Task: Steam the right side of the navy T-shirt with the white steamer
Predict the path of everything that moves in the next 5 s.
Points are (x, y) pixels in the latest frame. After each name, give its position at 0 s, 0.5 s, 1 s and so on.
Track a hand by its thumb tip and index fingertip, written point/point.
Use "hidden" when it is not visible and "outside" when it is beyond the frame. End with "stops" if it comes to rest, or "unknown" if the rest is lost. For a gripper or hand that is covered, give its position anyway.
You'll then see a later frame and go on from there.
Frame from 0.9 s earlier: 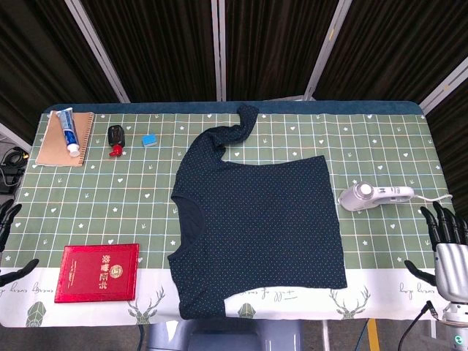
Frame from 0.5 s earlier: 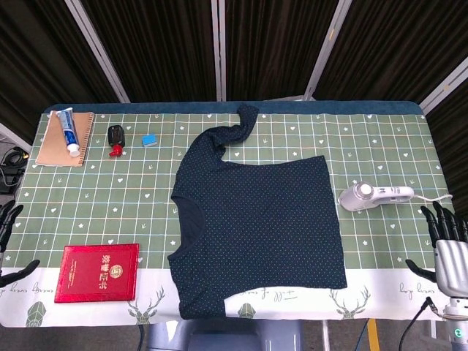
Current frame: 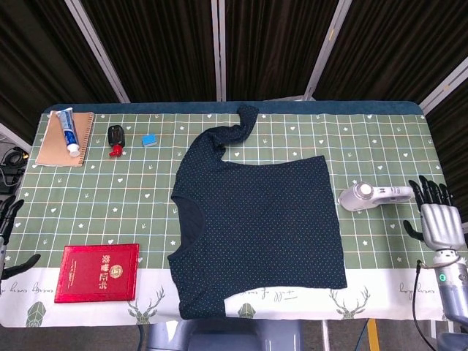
white handheld steamer: (371, 196) (371, 196) (371, 196) (371, 196) (372, 196) (376, 196) (365, 192) (319, 194) (276, 210) (266, 220) (281, 221)
left robot hand: (40, 255)/(24, 200) (41, 251)/(26, 196) (41, 250)/(26, 195) (41, 248)/(26, 194) (43, 247)/(28, 194) stops
right robot hand: (404, 222)/(409, 181) (389, 203)/(388, 168) (385, 201)/(382, 166) (382, 200)/(379, 163) (380, 199)/(377, 171) (382, 199)/(380, 180) (373, 196)/(369, 178) (330, 196)/(322, 178) (285, 207)/(274, 192) (274, 217)/(263, 202) (289, 220)/(278, 205)

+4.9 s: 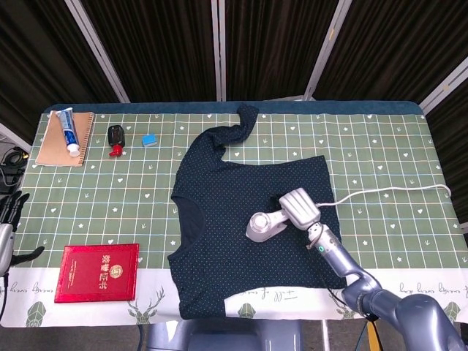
white handheld steamer: (275, 222) (303, 221) (294, 227) (281, 238) (278, 244) (304, 232) (289, 241) (274, 254) (302, 243) (334, 222) (358, 191)
left robot hand: (44, 248)/(29, 194) (48, 249)/(34, 195) (49, 249)/(35, 195) (49, 249)/(35, 195) (49, 249)/(35, 195) (51, 249)/(38, 195) (51, 249)/(38, 196) (50, 249)/(36, 195) (50, 250)/(37, 196) stops
right robot hand: (284, 220)/(273, 205) (311, 219)/(300, 204) (303, 224)/(292, 209) (289, 234)/(277, 220) (286, 239)/(272, 226) (312, 230)/(300, 216) (297, 237)/(284, 225) (281, 249)/(268, 237) (310, 238)/(298, 224) (343, 220)/(333, 204) (366, 192)/(361, 175)

